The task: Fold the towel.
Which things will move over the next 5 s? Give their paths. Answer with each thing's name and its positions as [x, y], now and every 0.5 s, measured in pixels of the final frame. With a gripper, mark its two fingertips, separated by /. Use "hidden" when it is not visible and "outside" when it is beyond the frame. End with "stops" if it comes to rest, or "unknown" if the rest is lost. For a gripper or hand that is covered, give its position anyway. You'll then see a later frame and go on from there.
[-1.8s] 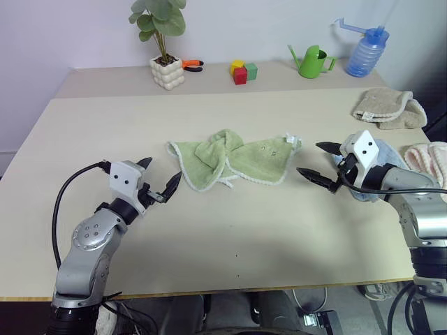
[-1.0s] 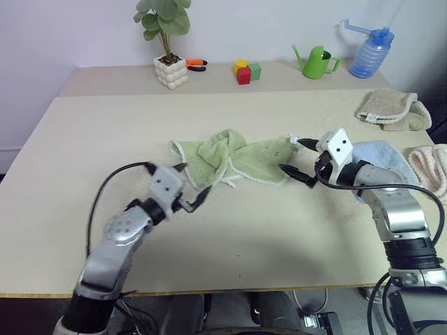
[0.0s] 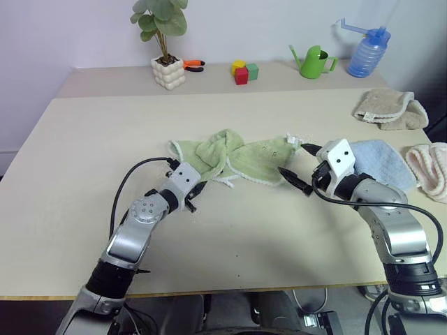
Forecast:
green towel: [235, 159] [237, 158] [237, 157] [236, 155] [232, 157] [231, 161] [232, 161] [232, 139] [234, 84] [223, 120] [216, 160]
left gripper: [198, 176]/[207, 181] [190, 170]/[194, 172] [186, 170]/[188, 171] [177, 162]/[180, 163] [153, 151]/[156, 152] [145, 154]/[148, 156] [153, 158]/[156, 160] [149, 129]/[152, 131] [128, 58]/[132, 59] [120, 107]/[124, 109] [127, 157]/[131, 159]
right gripper: [277, 167]/[300, 144] [268, 184]/[283, 157] [274, 180]/[280, 167] [285, 166]/[287, 162] [288, 173]/[289, 171] [285, 188]/[288, 180] [282, 187]/[285, 177] [296, 146]/[298, 144] [328, 64]/[330, 59] [322, 117]/[324, 112] [307, 162]/[309, 159]

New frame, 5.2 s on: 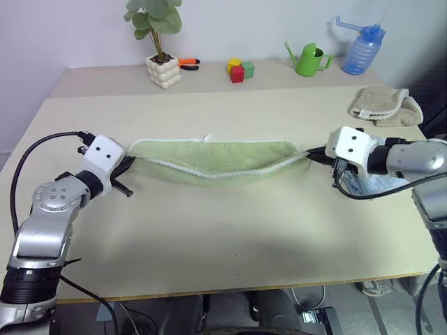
green towel: [217, 161] [218, 158] [217, 154] [215, 154] [215, 154] [215, 154] [215, 154] [251, 156] [223, 158] stops
left gripper: [132, 155]/[135, 157] [135, 156]/[138, 157] [138, 149]/[142, 150] [122, 142]/[144, 144] [191, 161]/[210, 174] [222, 158]/[242, 175] [222, 158]/[242, 175] [222, 161]/[242, 178] [222, 159]/[242, 176] [204, 157]/[228, 171] [183, 156]/[212, 165]
right gripper: [305, 155]/[307, 151] [294, 143]/[296, 140] [293, 142]/[295, 139] [298, 140]/[309, 124] [281, 171]/[302, 169] [282, 158]/[292, 168] [291, 159]/[294, 163] [332, 146]/[334, 149] [256, 160]/[258, 158] [255, 159]/[260, 155] [255, 155]/[263, 148]

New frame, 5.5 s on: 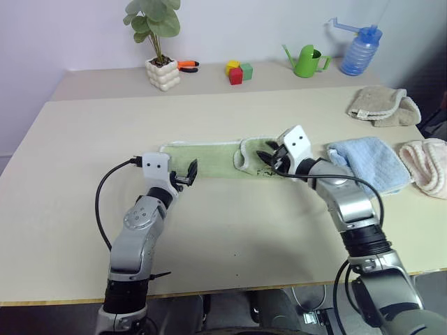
green towel: [223, 158] [223, 158] [223, 158] [221, 156] [221, 150] [233, 157] [233, 157] [233, 158] [232, 158] [236, 159] [202, 155]
left gripper: [162, 155]/[196, 159] [162, 157]/[187, 161] [168, 155]/[180, 161] [169, 150]/[171, 156] [205, 128]/[208, 131] [258, 164]/[260, 167] [213, 138]/[216, 141] [201, 141]/[201, 146] [199, 151]/[196, 162] [216, 160]/[210, 171] [196, 158]/[194, 164]
right gripper: [256, 151]/[266, 142] [251, 152]/[266, 131] [248, 157]/[264, 132] [245, 161]/[262, 134] [256, 165]/[274, 139] [258, 167]/[277, 142] [277, 145]/[279, 142] [261, 151]/[269, 138] [249, 169]/[263, 145] [240, 178]/[256, 147] [236, 177]/[252, 146]

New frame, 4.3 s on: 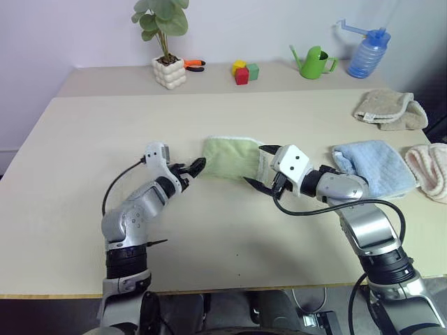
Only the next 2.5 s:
green towel: [233, 158] [241, 160] [145, 148] [84, 146] [81, 154] [81, 154]
left gripper: [205, 158]/[197, 172] [233, 163]/[228, 170] [142, 149]/[142, 154] [87, 146]/[90, 152] [94, 147]/[113, 152] [140, 135]/[177, 144]
right gripper: [243, 177]/[258, 147] [236, 179]/[251, 147] [237, 176]/[253, 144] [238, 174]/[254, 143] [245, 168]/[263, 140] [263, 156]/[284, 135]

